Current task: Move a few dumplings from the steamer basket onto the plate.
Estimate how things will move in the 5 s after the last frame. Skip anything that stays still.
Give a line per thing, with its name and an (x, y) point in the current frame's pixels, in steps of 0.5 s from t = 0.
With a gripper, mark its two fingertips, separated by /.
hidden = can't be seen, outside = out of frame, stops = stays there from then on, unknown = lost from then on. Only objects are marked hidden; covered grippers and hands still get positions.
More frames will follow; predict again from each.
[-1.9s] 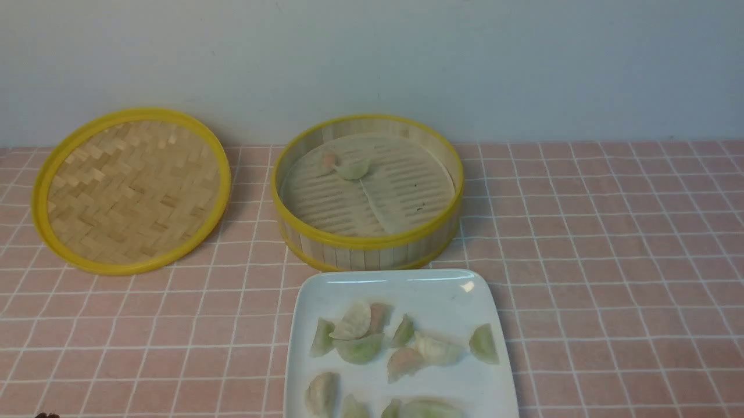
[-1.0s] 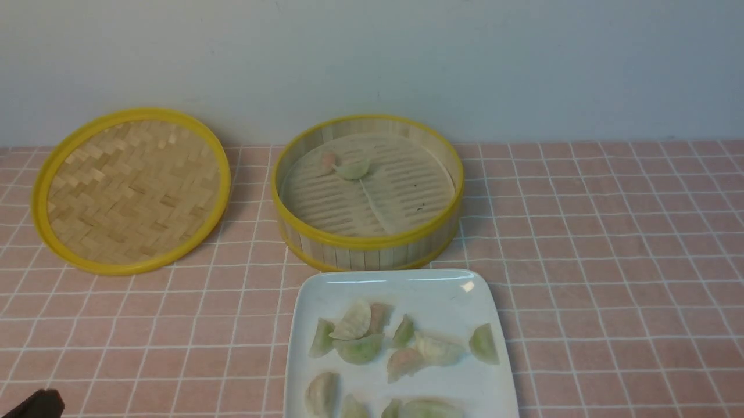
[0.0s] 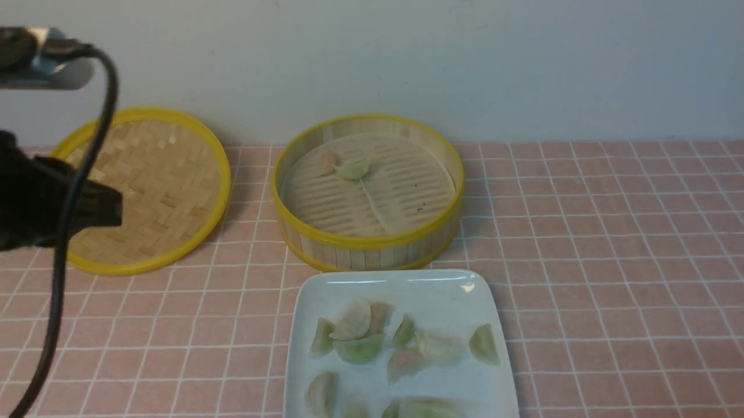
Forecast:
green dumpling: (352, 168) (352, 168) (352, 168) (352, 168) hidden hidden hidden (425, 312) stops
robot's left gripper: (111, 207)/(111, 207) (225, 170)/(225, 170) (323, 147)/(323, 147) (343, 152)/(367, 166) (352, 171)/(365, 180) (326, 115)/(345, 123) (400, 280)/(415, 293) (421, 272)/(454, 296) (318, 122)/(321, 122) (315, 159)/(340, 169) (314, 166)/(334, 174)

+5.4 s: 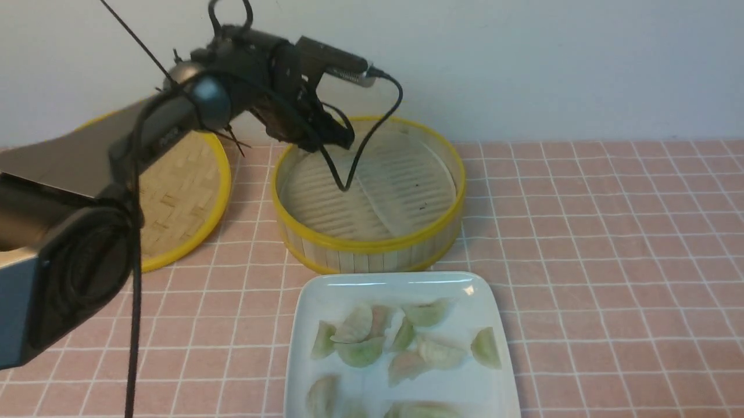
robot's left gripper: (306, 138)/(319, 143) (270, 95)/(286, 101) (318, 327)/(333, 338) (362, 369)/(384, 388) (335, 268)/(338, 270) (197, 182)/(197, 182) (40, 203)/(40, 203) (25, 407)/(25, 407) outside stops

